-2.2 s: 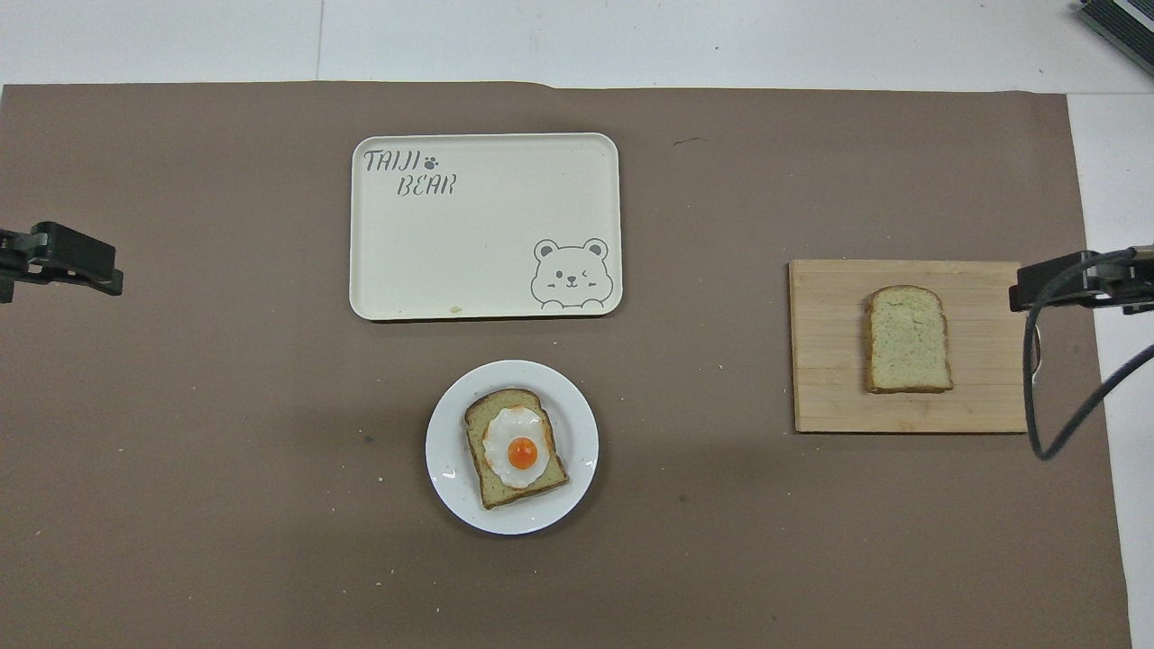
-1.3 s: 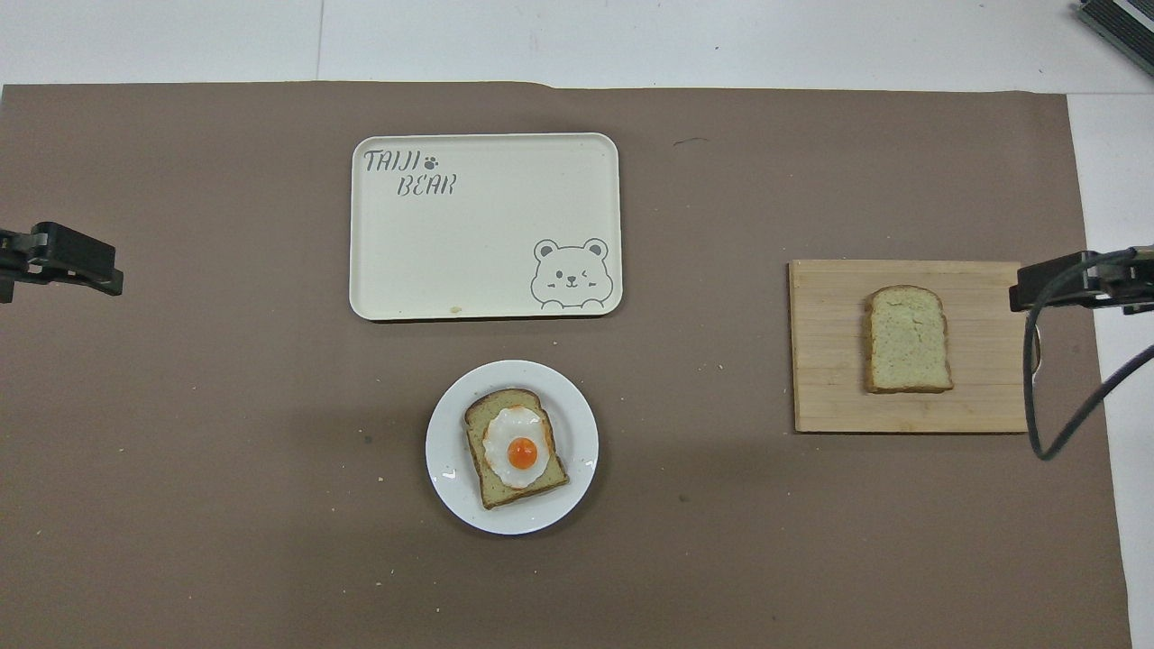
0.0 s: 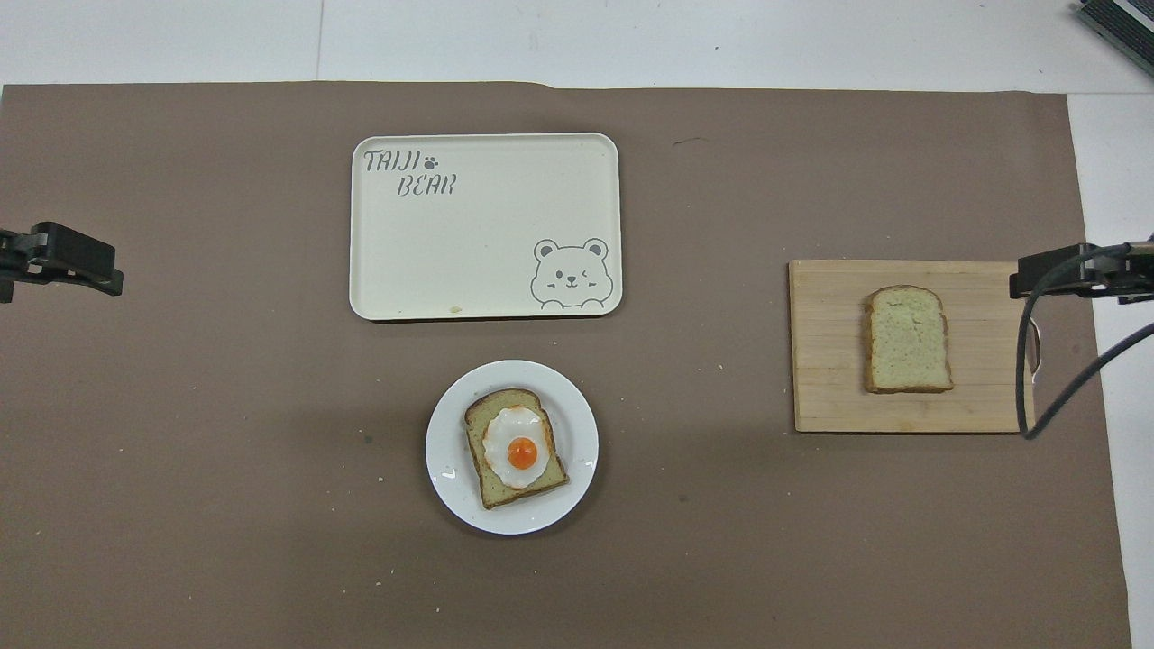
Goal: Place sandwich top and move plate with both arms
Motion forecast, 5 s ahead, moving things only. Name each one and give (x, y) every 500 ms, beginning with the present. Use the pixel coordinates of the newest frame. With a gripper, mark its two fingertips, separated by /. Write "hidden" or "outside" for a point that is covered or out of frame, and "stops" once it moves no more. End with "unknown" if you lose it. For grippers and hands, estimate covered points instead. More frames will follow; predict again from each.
plain bread slice: (907, 339) (907, 339) (907, 339) (907, 339) (907, 339) (907, 339) (907, 339) (907, 339) (907, 336) (911, 327) (898, 313)
robot's right gripper: (1121, 290)/(1019, 286) (1070, 293)/(980, 287) (1033, 292)/(955, 289) (984, 313)/(917, 310) (963, 334)/(903, 329) (962, 342)/(905, 341) (940, 344)/(901, 343) (936, 343)/(907, 343) (930, 340)/(924, 340) (933, 332)/(927, 332) (942, 311)/(935, 311)

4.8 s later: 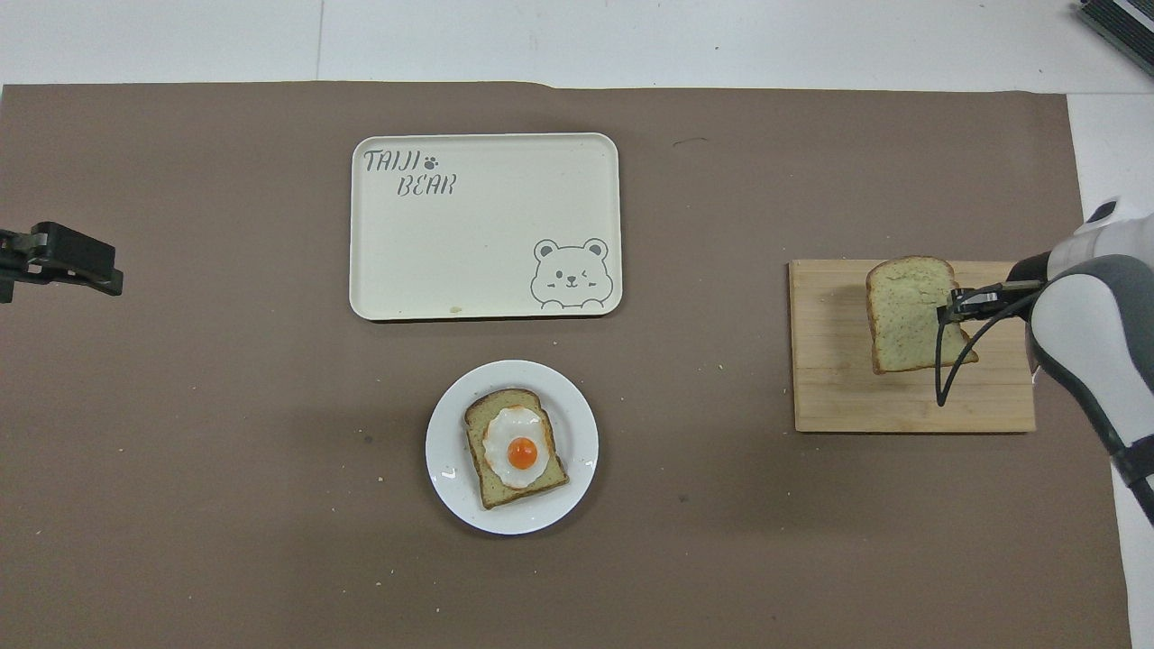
plain bread slice: (918, 314) (845, 315) (723, 331) (608, 367) (518, 409) (496, 436) stops
robot's right gripper: (948, 314)/(941, 314) (883, 311)/(876, 312) (759, 328)/(752, 329) (626, 368)/(619, 368) (550, 406)/(542, 407) (525, 431)/(518, 432) (527, 435)/(520, 436) (571, 399)/(530, 404) (682, 350)/(614, 356) (814, 305)/(738, 308) (908, 284)/(822, 286)

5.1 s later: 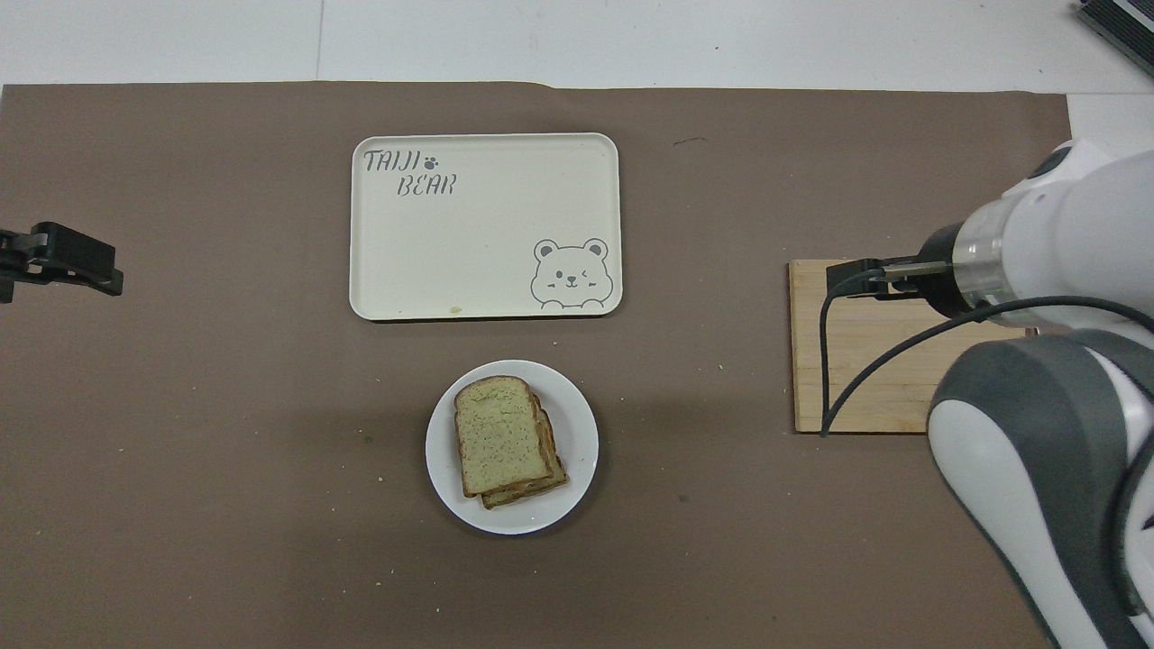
plain bread slice: (501, 434) (501, 434) (501, 434) (501, 434) (501, 434) (501, 434) (499, 435) (488, 438) (497, 438) (489, 396) (468, 316)
round white plate: (512, 447) (512, 447) (512, 447) (512, 447) (512, 447) (512, 447) (512, 447) (512, 447) (515, 446) (503, 408) (482, 329)
bread slice with fried egg: (516, 447) (516, 447) (516, 447) (516, 447) (516, 447) (516, 447) (516, 447) (516, 447) (516, 446) (504, 409) (483, 331)
robot's left gripper: (110, 284)/(7, 292) (112, 299)/(9, 309) (188, 363)/(103, 375) (299, 349)/(233, 365) (371, 377)/(319, 393) (424, 429)/(381, 435) (461, 458)/(420, 455) (458, 457)/(440, 455) (455, 453)/(451, 453) (437, 413)/(435, 414) (413, 331)/(411, 332)
robot's right gripper: (923, 284)/(835, 286) (1078, 272)/(979, 258) outside/(1076, 258) outside/(1113, 282) outside outside outside outside/(1126, 295) outside/(1131, 307) outside/(1113, 310) outside/(1070, 323)

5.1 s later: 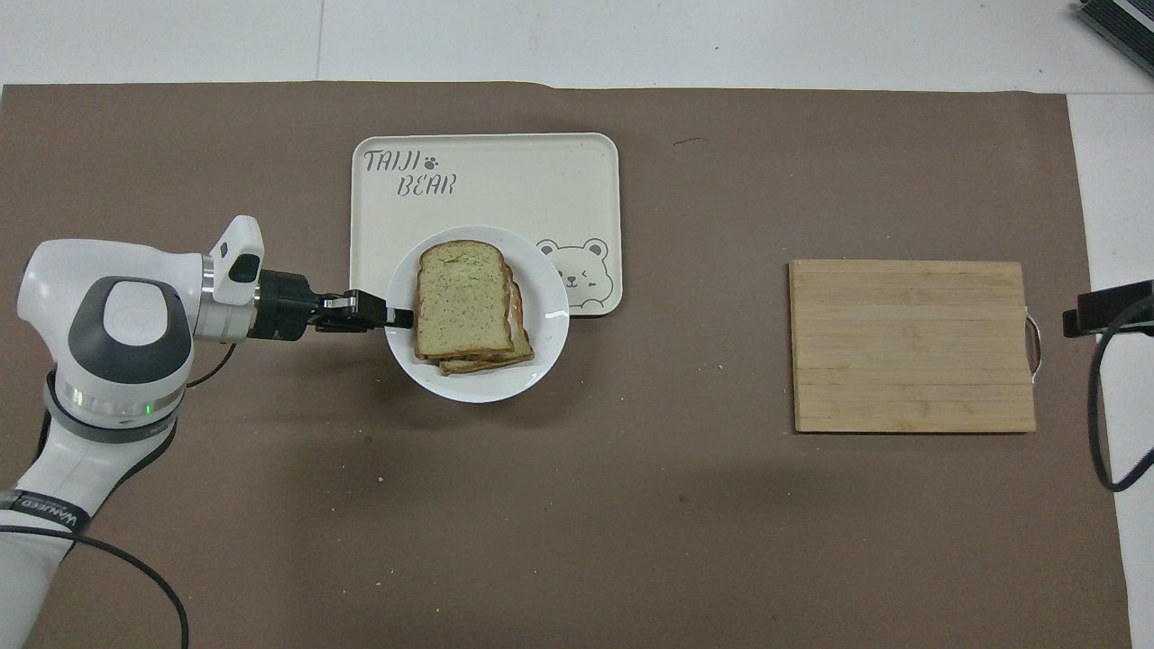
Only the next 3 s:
plain bread slice: (463, 301) (456, 256) (453, 229) stops
round white plate: (478, 314) (472, 268) (471, 242) stops
bread slice with fried egg: (480, 315) (472, 269) (469, 242) stops
robot's left gripper: (409, 314)/(406, 316) (405, 260)/(403, 262) (407, 234)/(394, 242) (380, 203)/(346, 224) (284, 227)/(223, 239) (168, 256)/(79, 262) (138, 285)/(41, 290)

